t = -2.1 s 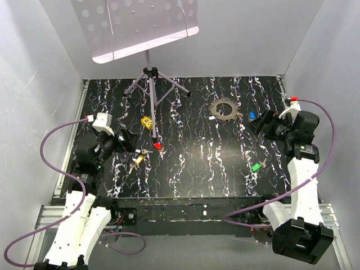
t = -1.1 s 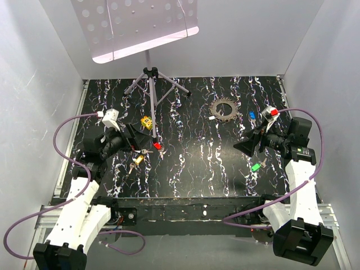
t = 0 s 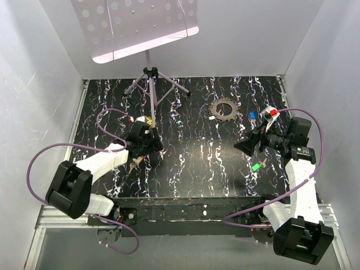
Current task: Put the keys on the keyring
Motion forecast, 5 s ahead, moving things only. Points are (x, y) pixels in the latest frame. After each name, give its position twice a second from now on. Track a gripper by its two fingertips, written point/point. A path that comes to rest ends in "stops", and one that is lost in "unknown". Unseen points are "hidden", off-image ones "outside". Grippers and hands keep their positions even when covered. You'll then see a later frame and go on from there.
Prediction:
key with red tag: (159, 148) (159, 148) (159, 149) (160, 152) (161, 156) hidden hidden hidden hidden hidden (179, 160)
robot's left gripper: (150, 151)/(162, 147) (152, 143)/(159, 142) (154, 144)/(158, 143) (159, 149)/(162, 149) (155, 146)/(164, 145) (156, 161)/(162, 161) (159, 162)/(163, 162) (161, 160)/(163, 160) (161, 160)/(162, 160) (164, 157)/(164, 157) (179, 162)/(179, 162)
robot's right gripper: (234, 144)/(244, 134) (234, 144)/(244, 134) (234, 145)/(244, 135) (234, 145)/(244, 135) (234, 145)/(244, 136) (234, 145)/(244, 135) (234, 145)/(244, 136) (234, 146)/(243, 136) (233, 146)/(243, 136) (233, 146)/(243, 136) (233, 151)/(238, 140)

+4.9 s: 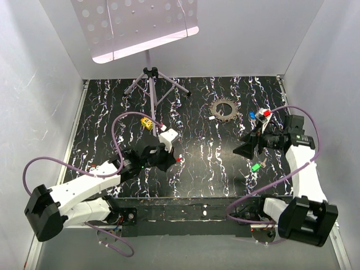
key with red tag: (178, 160) (182, 163) (186, 167) (190, 170) (196, 174) (199, 173) (200, 170) (201, 169) (202, 168) (201, 170) (199, 172)
robot's left gripper: (176, 161)/(176, 161) (187, 173)/(187, 173) (182, 169)/(182, 169) (186, 173)/(186, 173) (192, 176)/(192, 176) (196, 175)/(196, 175) (196, 172)/(196, 172) (198, 170)/(198, 170) (197, 168)/(197, 168) (198, 168)/(198, 168) (195, 166)/(200, 172)
robot's right gripper: (233, 150)/(240, 139) (229, 166)/(231, 145) (224, 159)/(226, 141) (222, 166)/(221, 145) (211, 175)/(206, 161) (204, 174)/(201, 167) (204, 181)/(199, 168) (201, 177)/(197, 166) (199, 176)/(196, 168) (197, 171)/(197, 169) (197, 172)/(197, 171)

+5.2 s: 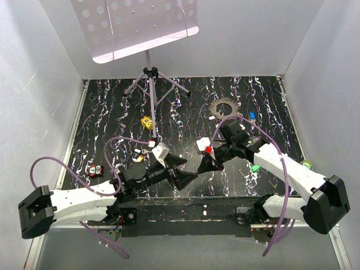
robot's left gripper: (187, 161)/(197, 174) (184, 172)/(190, 183) (193, 174)/(196, 181) (195, 172)/(197, 178) (196, 171)/(197, 174) (198, 173)/(198, 173) (193, 174)/(193, 174) (194, 176)/(194, 176) (198, 176)/(198, 176) (200, 174)/(200, 174) (195, 170)/(198, 178)
robot's right gripper: (197, 172)/(197, 172) (198, 174)/(198, 174) (198, 175)/(198, 175) (198, 175)/(198, 175) (198, 175)/(198, 175) (198, 174)/(198, 174) (202, 180)/(199, 174) (203, 179)/(200, 173) (201, 177)/(199, 172) stops

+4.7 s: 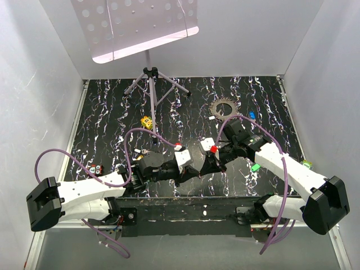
key with red tag: (200, 176) (199, 178) (200, 183) (204, 184) (206, 185) (207, 183) (205, 182) (205, 181) stops
robot's left gripper: (199, 174)/(199, 174) (188, 167)/(194, 182) (190, 173)/(193, 183) (191, 174)/(193, 182) (192, 175)/(194, 183) (194, 175)/(196, 182) (200, 175)/(202, 182) (202, 176)/(204, 181) (204, 178)/(204, 179) (205, 178)/(205, 178) (202, 180)/(202, 180)
robot's right gripper: (199, 174)/(199, 174) (199, 176)/(199, 176) (201, 183)/(201, 183) (205, 184)/(205, 184) (207, 185)/(207, 185) (207, 182)/(207, 182) (205, 180)/(205, 180) (205, 178)/(205, 178) (204, 177)/(204, 177) stops

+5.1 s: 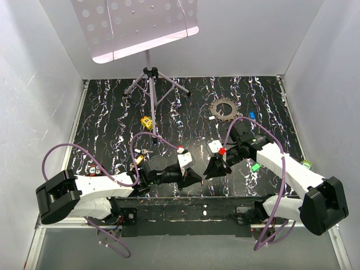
key with red tag: (202, 182) (202, 181) (202, 181) (202, 181) (205, 179) (218, 172) (238, 170) (247, 171) (250, 171) (249, 170) (247, 169)
robot's left gripper: (202, 180)/(202, 180) (202, 179)/(202, 179) (202, 178)/(202, 178) (202, 177)/(203, 178) (187, 160)/(196, 178) (165, 149)/(180, 165) (158, 152)/(172, 168) (151, 151)/(166, 168) stops
robot's right gripper: (205, 178)/(203, 175) (203, 179)/(202, 176) (203, 179)/(202, 177) (202, 178)/(202, 178) (204, 176)/(204, 176) (219, 166)/(219, 166) (241, 165)/(241, 165) (251, 168)/(251, 168) (251, 168)/(251, 168) (251, 167)/(251, 167) (248, 164)/(248, 164)

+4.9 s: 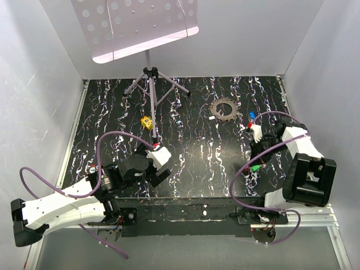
key with red tag: (247, 170) (244, 165) (241, 160) (240, 159) stops
robot's right gripper: (249, 165)/(249, 165) (243, 159)/(243, 159) (239, 155)/(239, 155) (237, 153)/(237, 153) (236, 152)/(236, 152) (236, 151)/(236, 151) (236, 151)/(236, 151) (235, 151)/(236, 150) (236, 148)/(238, 146) (236, 141)/(239, 139) (238, 126)/(240, 123)

